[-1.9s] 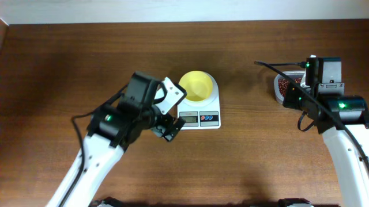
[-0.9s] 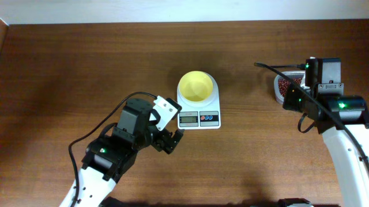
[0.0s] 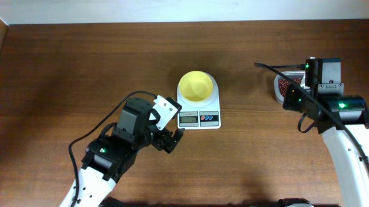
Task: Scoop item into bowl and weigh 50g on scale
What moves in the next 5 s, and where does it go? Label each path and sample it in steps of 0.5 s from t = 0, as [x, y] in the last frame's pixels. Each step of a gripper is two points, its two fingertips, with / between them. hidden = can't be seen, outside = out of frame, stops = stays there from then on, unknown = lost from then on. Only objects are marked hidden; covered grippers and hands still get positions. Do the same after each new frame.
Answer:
yellow measuring scoop: hidden hidden hidden [302, 87] hidden [299, 90] [295, 89] [294, 89] [299, 89] [302, 86] [302, 81]
robot's right gripper: [297, 96]/[297, 96] [297, 93]/[297, 93] [314, 90]/[314, 90] [304, 85]/[304, 85] [301, 91]/[301, 91] [300, 93]/[300, 93] [293, 94]/[293, 94] [292, 94]/[292, 94] [299, 95]/[299, 96] [306, 92]/[307, 92] [307, 89]/[307, 89]

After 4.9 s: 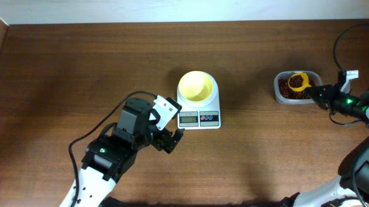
yellow measuring scoop: [300, 83] [307, 76] [309, 71] [283, 70] [251, 73] [221, 80] [215, 77] [210, 77] [206, 77] [203, 76] [199, 75]
robot's right gripper: [306, 90]/[306, 90] [313, 85]/[313, 85] [315, 80]/[315, 80] [302, 78]/[302, 78] [259, 79]/[259, 79] [230, 87]/[230, 87] [222, 81]/[222, 81] [219, 80]/[219, 80] [213, 82]/[213, 82] [211, 83]/[211, 83] [209, 81]/[209, 81]

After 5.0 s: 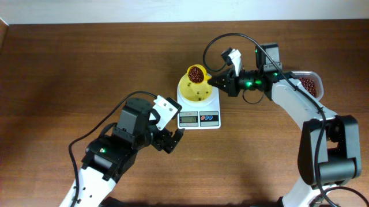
yellow measuring scoop: [199, 75] [202, 73] [202, 72] [202, 72] [202, 74] [202, 76] [212, 76] [229, 75] [246, 74] [253, 72] [261, 61]
robot's right gripper: [209, 81]/[209, 81] [211, 79]/[211, 79] [212, 79]/[212, 79] [213, 79]/[213, 79] [213, 80]/[213, 80] [213, 81]/[213, 81] [208, 83]/[208, 83] [246, 71]/[246, 71] [258, 81]/[258, 81] [260, 78]/[260, 78] [259, 75]/[259, 76]

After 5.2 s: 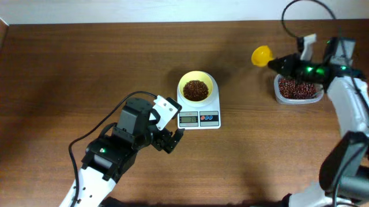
yellow measuring scoop: [264, 57] [289, 71] hidden [303, 90] [299, 92] [294, 91] [289, 87] [291, 81] [292, 74] [273, 70] [240, 72]
robot's right gripper: [269, 64]/[269, 64] [298, 79]/[299, 79] [315, 87]/[315, 87] [304, 88]/[304, 88] [301, 91]/[301, 91] [295, 90]/[296, 90] [290, 92]/[290, 92] [304, 88]/[304, 88] [301, 82]/[301, 82] [286, 75]/[286, 75] [242, 75]/[242, 75]

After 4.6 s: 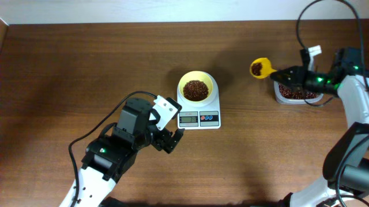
yellow measuring scoop: [264, 69] [232, 73] [208, 73] [205, 70] [204, 68] [204, 67] [204, 67] [204, 69] [204, 68] [251, 66] [300, 74]
robot's right gripper: [271, 75]/[271, 75] [233, 76]/[233, 76] [215, 79]/[215, 79] [215, 76]/[215, 76] [215, 73]/[215, 73] [215, 73]/[215, 73] [215, 73]/[215, 73] [215, 75]/[215, 75] [215, 75]/[215, 75] [239, 61]/[239, 61] [312, 79]/[312, 79]

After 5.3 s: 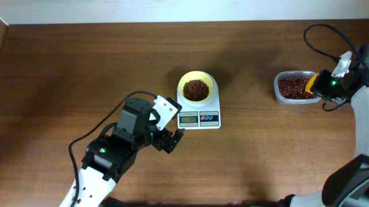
yellow measuring scoop: [313, 84] [292, 86] [289, 84] [292, 80] [271, 67] [230, 61] [217, 63] [204, 64] [199, 65] stops
robot's right gripper: [314, 88]/[314, 88] [293, 91]/[293, 91] [287, 86]/[287, 86] [301, 89]/[301, 89] [281, 74]/[281, 74] [227, 71]/[227, 71] [211, 76]/[211, 76] [210, 71]/[210, 71] stops

